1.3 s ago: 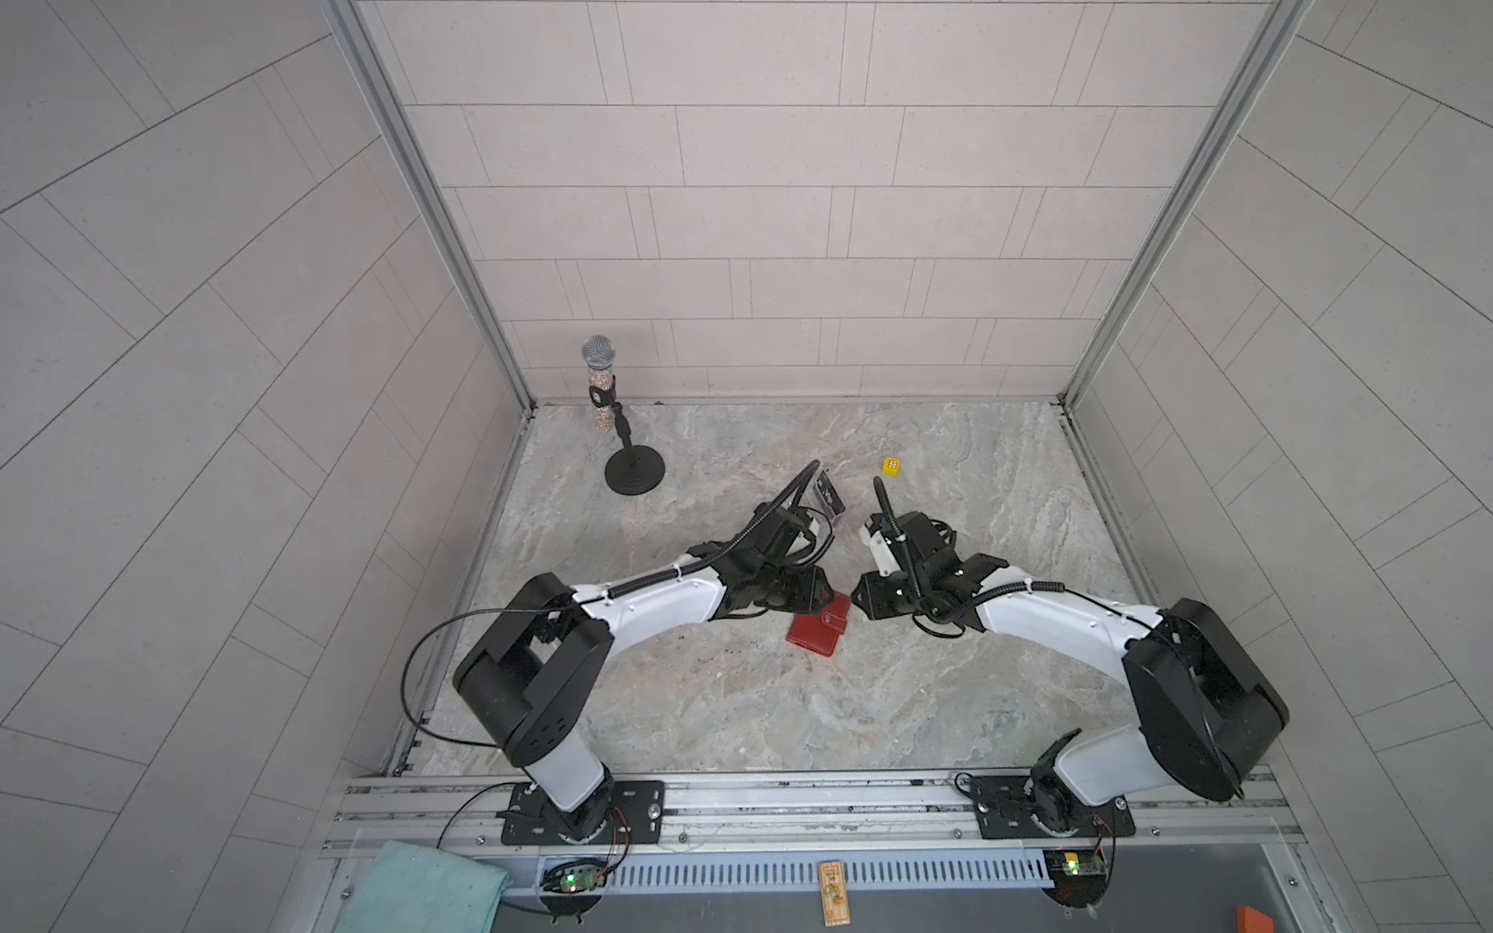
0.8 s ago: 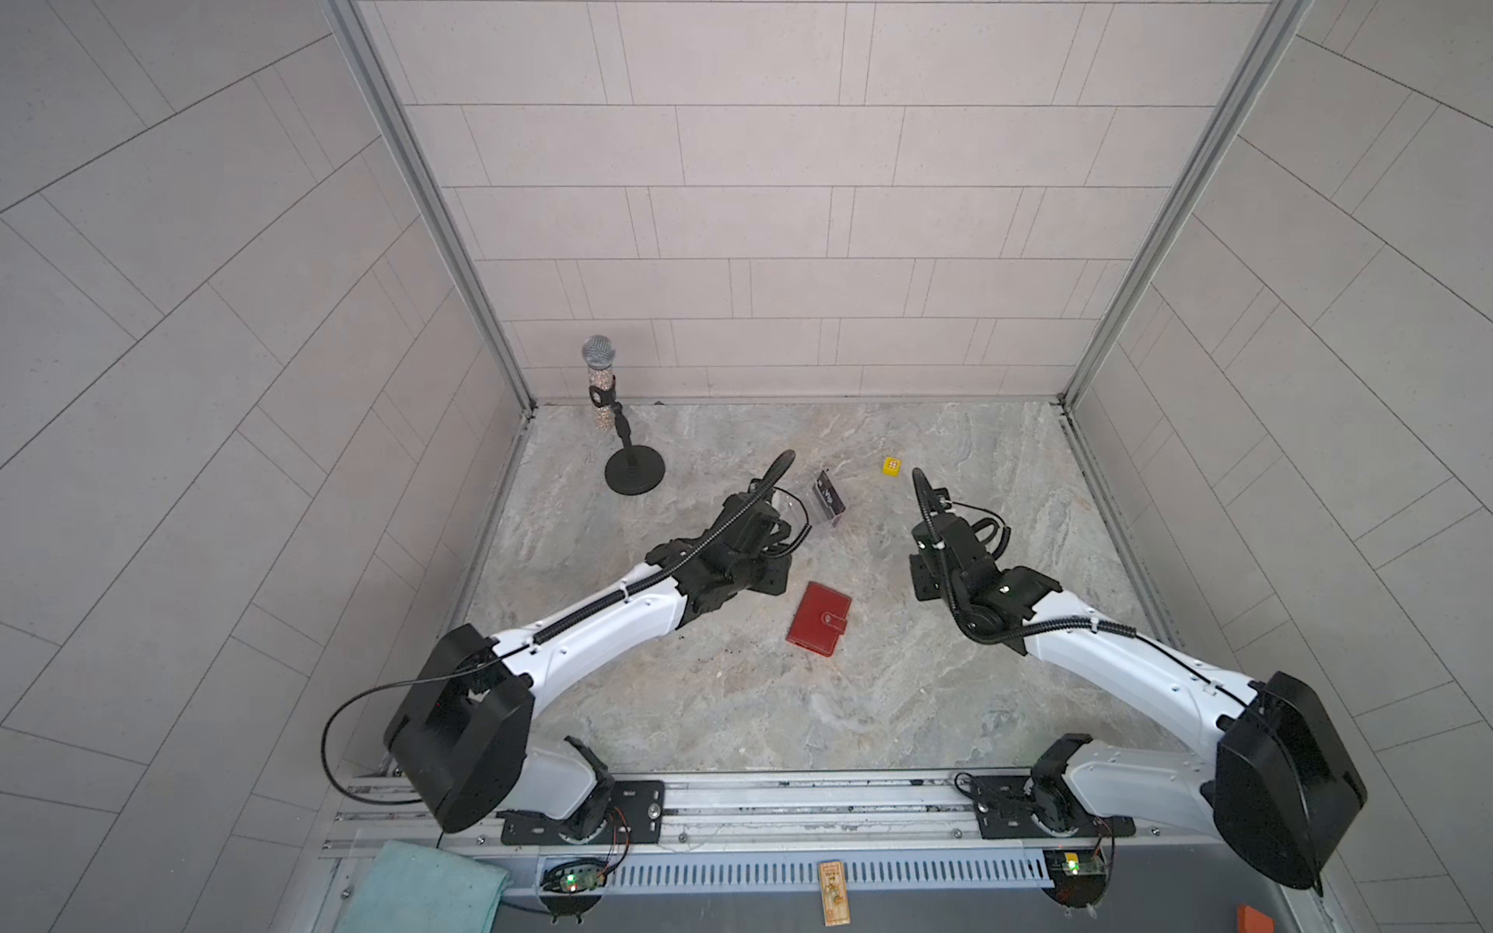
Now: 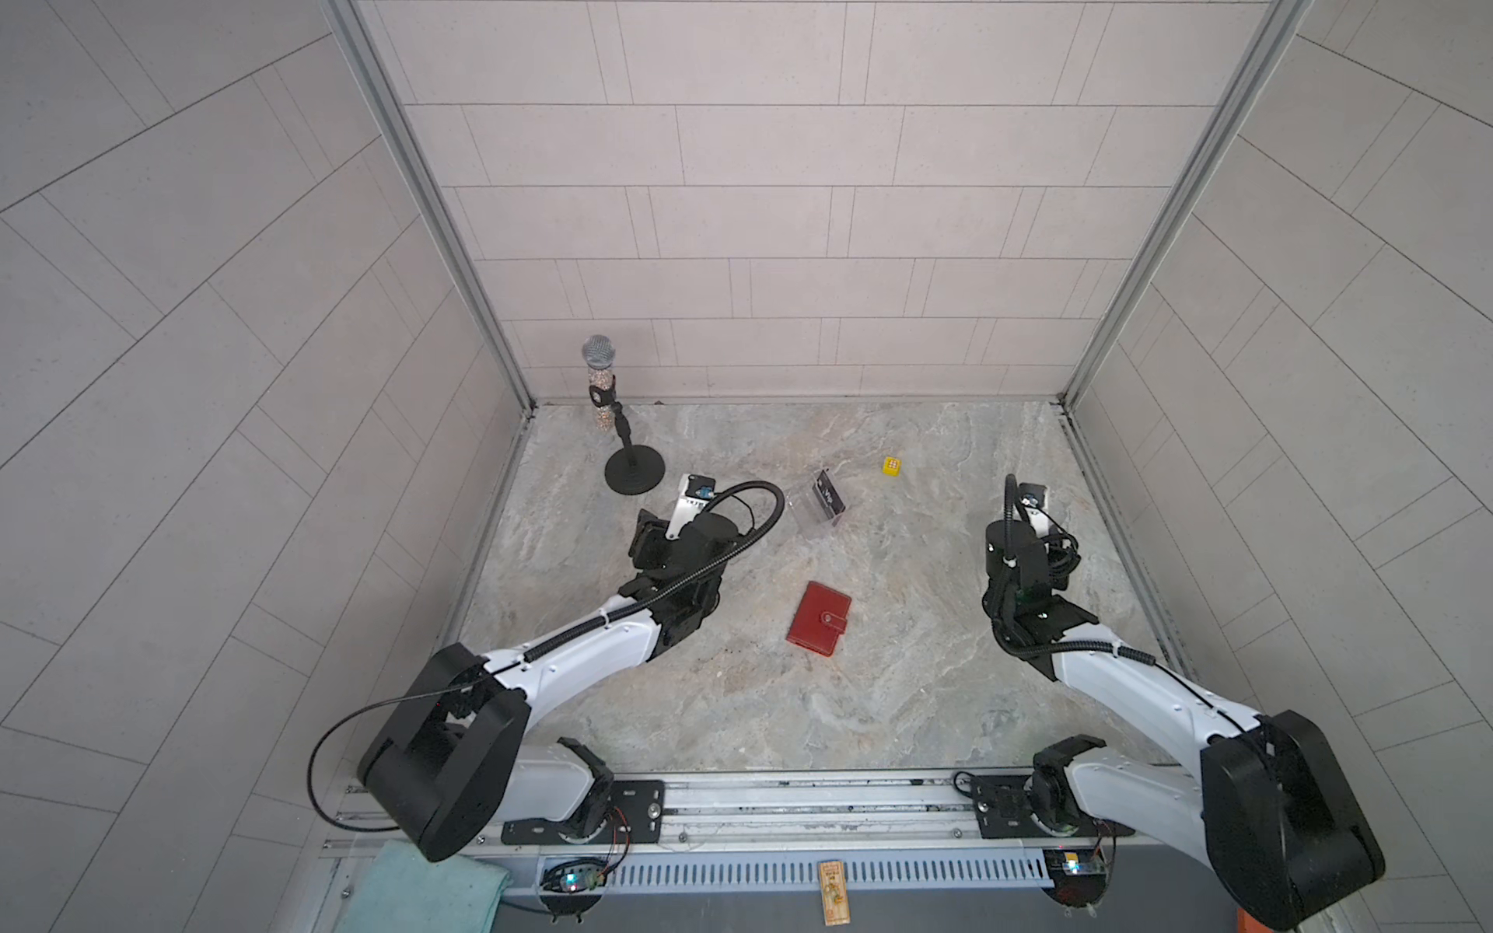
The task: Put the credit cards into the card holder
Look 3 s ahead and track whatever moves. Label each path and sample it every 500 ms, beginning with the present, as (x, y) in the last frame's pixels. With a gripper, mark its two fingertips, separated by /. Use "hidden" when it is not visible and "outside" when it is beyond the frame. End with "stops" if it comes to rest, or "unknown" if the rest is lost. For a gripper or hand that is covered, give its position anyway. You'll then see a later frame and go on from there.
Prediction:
left gripper: (709, 602)/(693, 606) (649, 609)/(628, 606) (618, 597)/(595, 597) (606, 585)/(582, 586) (610, 566)/(584, 566) (618, 559)/(592, 559) (624, 556)/(596, 556)
right gripper: (1001, 604)/(1017, 604) (1010, 604)/(1029, 602) (1019, 597)/(1038, 595) (1023, 588)/(1044, 589) (1018, 576)/(1039, 581) (1001, 570)/(1025, 574) (991, 560)/(1017, 562)

